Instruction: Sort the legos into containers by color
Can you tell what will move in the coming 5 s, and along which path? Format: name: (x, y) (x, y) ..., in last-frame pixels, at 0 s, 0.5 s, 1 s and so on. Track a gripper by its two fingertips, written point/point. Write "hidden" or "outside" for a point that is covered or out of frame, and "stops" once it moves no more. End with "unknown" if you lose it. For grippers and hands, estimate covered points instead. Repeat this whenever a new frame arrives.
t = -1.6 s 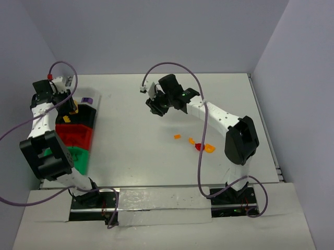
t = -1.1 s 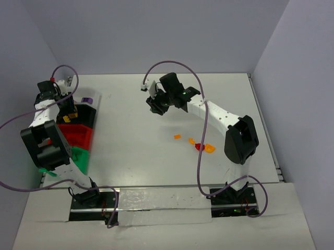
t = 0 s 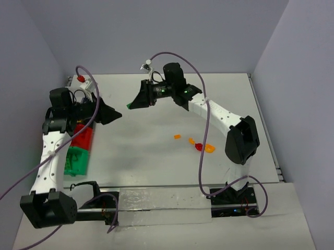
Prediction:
green lego brick: (129, 106) (129, 108) (128, 110) (128, 109) (124, 109) hidden hidden hidden (77, 164) stops
red round lego piece: (199, 147) (199, 147) (199, 147) (199, 147) (199, 147) (199, 147) (199, 147) (199, 147) (200, 147) (200, 147) (193, 136)
robot's left gripper: (115, 109)/(122, 114) (116, 106)/(123, 119) (125, 106)/(131, 120) (130, 110)/(131, 111) (118, 109)/(120, 111) (69, 138)/(72, 139) (57, 155)/(60, 155) (51, 154)/(64, 156) (53, 124)/(67, 127) (64, 117)/(77, 121) (76, 111)/(88, 115)
robot's right gripper: (130, 107)/(132, 106) (129, 108)/(130, 111) (128, 110)/(128, 113) (127, 110)/(128, 113) (140, 98)/(143, 103) (163, 104)/(174, 101) (171, 109)/(183, 105) (179, 116)/(192, 109) (203, 151)/(213, 141) (194, 152)/(203, 143) (195, 149)/(200, 144)

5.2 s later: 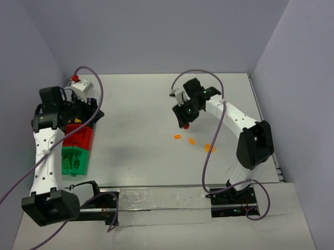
red round lego piece: (186, 126) (165, 114) (152, 109) (151, 111) (150, 110) (149, 109) (144, 110) hidden hidden (78, 140) (78, 140)
robot's left gripper: (94, 108)/(104, 113) (133, 106)/(141, 110) (143, 105)/(151, 107) (148, 103)/(155, 105) (146, 103)/(153, 104) (149, 104)/(152, 105) (147, 108)/(147, 108) (82, 119)/(82, 119) (59, 125)/(59, 125) (60, 132)/(65, 132) (53, 106)/(70, 107)
robot's right gripper: (180, 128)/(185, 123) (152, 108)/(157, 111) (147, 103)/(151, 109) (147, 106)/(150, 114) (146, 103)/(149, 110) (147, 102)/(149, 110) (151, 94)/(154, 111) (173, 80)/(183, 87) (180, 92)/(193, 92) (181, 92)/(194, 92) (184, 92)/(198, 91)

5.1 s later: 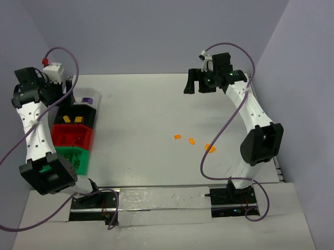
small orange rectangular lego: (177, 136) (177, 136) hidden hidden hidden (169, 137) (86, 105) (80, 109) (74, 113) stops
robot's left gripper: (58, 98)/(75, 100) (123, 100)/(132, 109) (158, 128)/(162, 136) (174, 130)/(177, 137) (179, 136)/(180, 139) (168, 134)/(168, 134) (89, 102)/(89, 102) (75, 109)/(75, 109) (71, 115)/(80, 114) (69, 90)/(81, 92) (74, 87)/(87, 88)
robot's right gripper: (185, 92)/(199, 91) (198, 101)/(214, 97) (216, 102)/(232, 103) (216, 102)/(232, 104) (216, 103)/(232, 104) (216, 113)/(231, 111) (210, 132)/(223, 125) (211, 140)/(222, 131) (211, 148)/(222, 139) (209, 153)/(218, 143) (207, 152)/(213, 144)

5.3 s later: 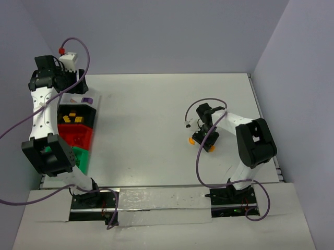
orange half-round lego: (209, 148) (209, 148) (209, 149) (210, 149) (203, 138) (182, 112) (165, 105) (159, 105) (151, 105) (133, 106) (87, 105)
robot's left gripper: (75, 87)/(88, 89) (77, 87)/(90, 89) (78, 86)/(91, 88) (78, 86)/(91, 88) (81, 88)/(97, 90) (116, 98)/(128, 102) (142, 110)/(153, 114) (148, 108)/(158, 111) (154, 108)/(155, 109) (136, 109)/(136, 109) (86, 109)/(86, 109)
robot's right gripper: (207, 151)/(211, 145) (208, 150)/(212, 145) (209, 148)/(212, 144) (209, 149)/(212, 146) (207, 146)/(209, 144) (181, 105)/(184, 104) (164, 105)/(166, 105) (157, 105)/(159, 106) (153, 106)/(155, 107) (150, 102)/(163, 106) (162, 104)/(175, 99)

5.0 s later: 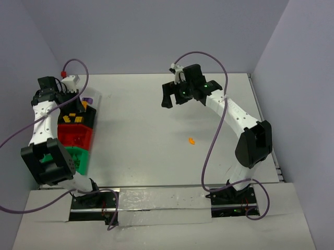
orange half-round lego: (83, 105) (74, 105) (76, 114) stops
small orange curved lego: (192, 141) (192, 141) (192, 141) (192, 141) (192, 141) (185, 137) (166, 120) (153, 106) hidden (154, 104) (125, 102)
robot's left gripper: (85, 109)/(85, 109) (73, 110)/(74, 110) (68, 112)/(79, 112) (68, 89)/(80, 90) (70, 90)/(82, 91) (72, 90)/(84, 90) (107, 99)/(116, 101) (144, 107)/(150, 110) (152, 105)/(156, 106) (153, 105)/(154, 105) (138, 105)/(139, 105)
robot's right gripper: (162, 105)/(176, 100) (172, 115)/(185, 108) (184, 128)/(196, 121) (191, 139)/(200, 134) (188, 144)/(195, 139) (191, 142)/(191, 142) (161, 114)/(162, 114) (152, 105)/(153, 107) (151, 105)/(152, 107) (152, 103)/(152, 106) (148, 99)/(153, 115)

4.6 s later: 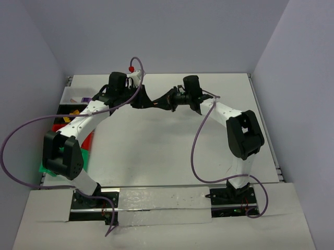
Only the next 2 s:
small orange curved lego: (154, 104) (117, 102) (99, 107) (87, 113) (74, 119)
robot's left gripper: (153, 105)/(154, 105) (126, 103)/(126, 103) (72, 109)/(72, 109) (68, 114)/(69, 113) (59, 104)/(76, 103)
robot's right gripper: (152, 103)/(152, 106) (147, 100)/(154, 114) (149, 101)/(159, 106) (161, 105)/(172, 107) (177, 103)/(191, 103)

